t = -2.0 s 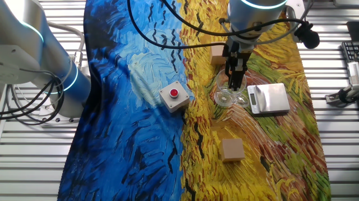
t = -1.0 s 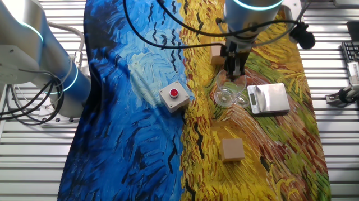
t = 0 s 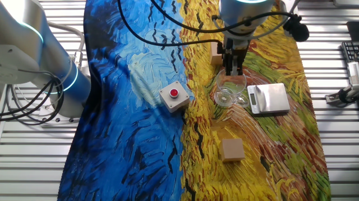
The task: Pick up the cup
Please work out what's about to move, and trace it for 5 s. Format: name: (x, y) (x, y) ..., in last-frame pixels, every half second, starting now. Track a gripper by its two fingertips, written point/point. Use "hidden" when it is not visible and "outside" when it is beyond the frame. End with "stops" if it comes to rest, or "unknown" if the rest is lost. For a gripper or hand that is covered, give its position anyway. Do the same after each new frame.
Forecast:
gripper: (228, 73)/(228, 73) (228, 72)/(229, 74) (228, 68)/(229, 77) (227, 59)/(231, 83) (227, 56)/(231, 85) (227, 56)/(231, 85) (227, 58)/(232, 87) (228, 60)/(232, 88) (228, 61)/(232, 90) (228, 63)/(232, 91) (228, 64)/(233, 92)

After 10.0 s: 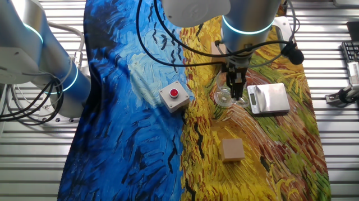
clear glass cup with handle: (231, 89) (231, 89) (230, 89) (230, 89) (230, 89) (230, 89) (230, 89) (230, 88) (230, 87) (231, 85) (231, 82)
gripper: (230, 69)/(234, 96) (229, 70)/(233, 97) (229, 70)/(234, 97) (230, 71)/(233, 97) (230, 71)/(233, 97) (230, 71)/(233, 97) (230, 71)/(233, 97) (231, 69)/(233, 94) (232, 68)/(234, 94) (231, 67)/(234, 92) (231, 63)/(234, 88)

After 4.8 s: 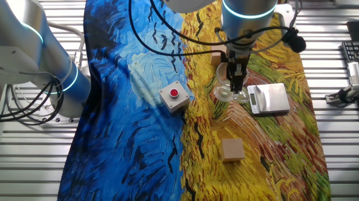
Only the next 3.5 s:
clear glass cup with handle: (231, 83) (231, 80) (231, 77) (231, 74) (231, 71) stops
gripper: (231, 64)/(234, 90) (231, 60)/(234, 86) (231, 57)/(233, 84) (231, 53)/(233, 80) (231, 50)/(233, 77) stops

